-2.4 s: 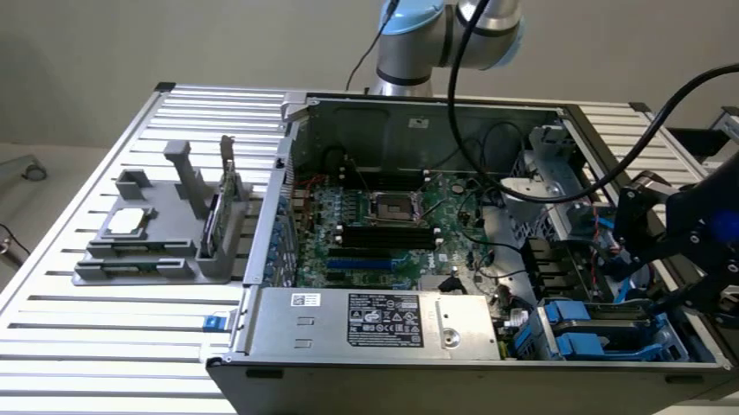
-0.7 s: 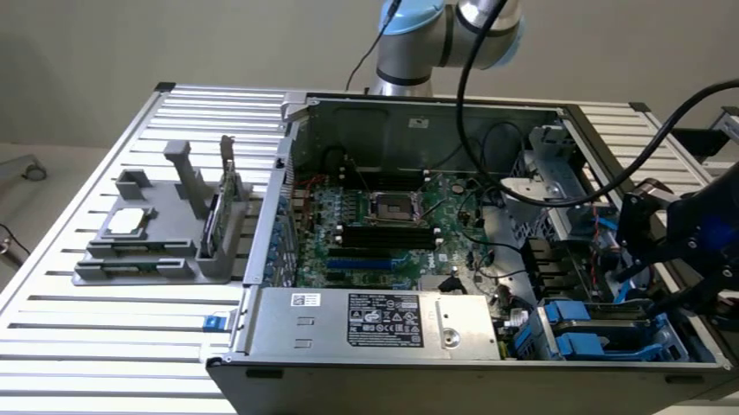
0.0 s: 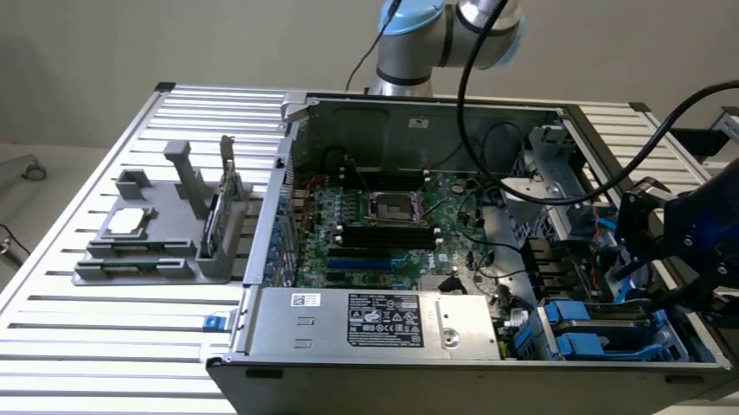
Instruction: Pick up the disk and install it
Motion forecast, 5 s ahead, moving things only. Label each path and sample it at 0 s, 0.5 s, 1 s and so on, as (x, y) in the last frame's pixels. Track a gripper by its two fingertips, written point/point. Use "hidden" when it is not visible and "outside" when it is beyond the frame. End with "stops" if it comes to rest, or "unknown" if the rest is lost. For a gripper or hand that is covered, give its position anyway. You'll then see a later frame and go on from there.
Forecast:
gripper: (654, 303)/(625, 276) (654, 302)/(625, 275) (656, 303)/(626, 275) (659, 305)/(629, 276) (661, 305)/(631, 277) (656, 300)/(636, 282) (654, 299)/(638, 285) stops

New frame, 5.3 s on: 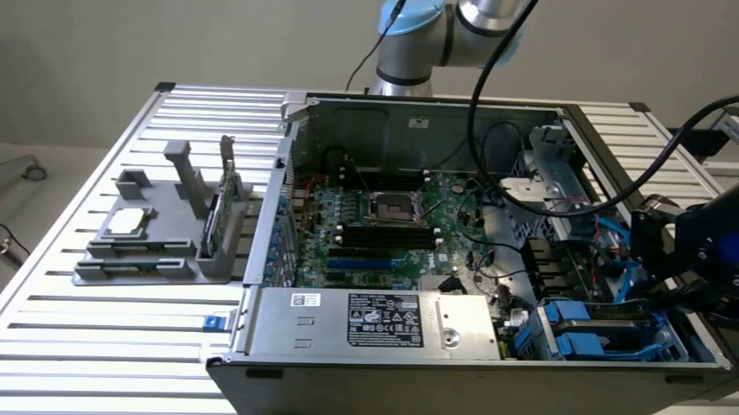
gripper: (654, 303)/(638, 289) (653, 302)/(637, 288) (652, 300)/(636, 286) (652, 299)/(637, 286) (652, 300)/(637, 286) (650, 299)/(637, 288) (647, 295)/(641, 290) (642, 294)/(636, 289) (635, 293)/(629, 288) stops

